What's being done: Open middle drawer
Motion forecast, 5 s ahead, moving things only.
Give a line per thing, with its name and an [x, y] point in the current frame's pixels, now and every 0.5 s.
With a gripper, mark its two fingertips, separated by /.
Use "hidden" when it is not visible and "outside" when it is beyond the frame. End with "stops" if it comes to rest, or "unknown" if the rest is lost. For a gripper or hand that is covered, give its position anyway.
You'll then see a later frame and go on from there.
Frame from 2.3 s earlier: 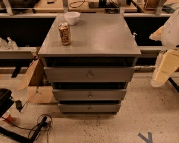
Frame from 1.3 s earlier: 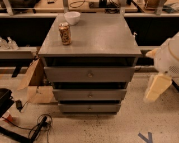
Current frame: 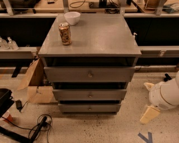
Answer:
robot gripper: [145, 84]/[142, 122] [135, 86]/[133, 121] [125, 87]/[124, 118] [119, 87]/[118, 116] [117, 87]/[116, 115] [115, 86]/[116, 113] [112, 85]/[116, 111] [111, 85]/[115, 109] [111, 84]/[116, 106] [111, 85]/[115, 107] [112, 87]/[115, 105]

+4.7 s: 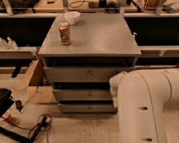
gray drawer with round knob: [90, 92] [90, 92] [90, 93] [90, 94] [90, 94] [90, 95] [90, 96] stops
robot gripper: [111, 85]/[115, 107] [112, 89]/[115, 104] [113, 93]/[114, 101] [114, 95]/[114, 99] [114, 96]/[114, 100] [114, 96]/[114, 100] [115, 99]/[116, 103] stops

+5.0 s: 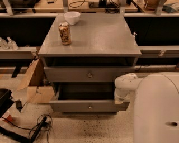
gray drawer with round knob: [90, 97] [90, 97] [90, 97] [90, 97] [90, 97] [90, 98] [90, 101] [90, 102] stops
robot gripper: [116, 99]/[117, 103] [116, 97]/[117, 106] [115, 91]/[118, 113] [115, 91]/[118, 115] [114, 93]/[117, 116] [116, 102]/[118, 115] [118, 107]/[119, 112] [119, 109]/[120, 114] stops

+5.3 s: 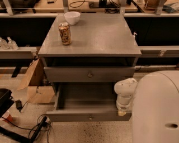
robot gripper: [119, 111]/[121, 115] [118, 104]/[121, 119] [118, 101]/[121, 114] [118, 99]/[120, 106] [115, 99]/[116, 101] [113, 99]/[114, 102] [111, 101]/[112, 103] [108, 103]/[109, 106] [107, 107]/[109, 109] [110, 109]/[112, 111] [113, 110]/[115, 113]

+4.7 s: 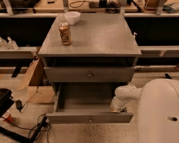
gray drawer with round knob: [90, 104] [90, 104] [90, 105] [90, 105] [90, 105] [90, 106] [90, 108] stops
robot gripper: [111, 109]/[113, 112] [113, 110]/[115, 113] [113, 111]/[115, 114] [114, 112]/[116, 115] [114, 112]/[116, 115] [113, 109]/[116, 116] [112, 102]/[117, 118] [113, 99]/[119, 119] [114, 96]/[121, 119] [119, 84]/[129, 108] [130, 70]/[142, 100]

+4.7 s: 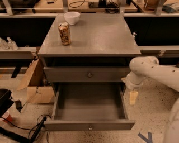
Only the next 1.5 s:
robot gripper: [122, 79]/[132, 104] [134, 65]/[147, 98] [144, 57]/[159, 97] [149, 53]/[166, 99]

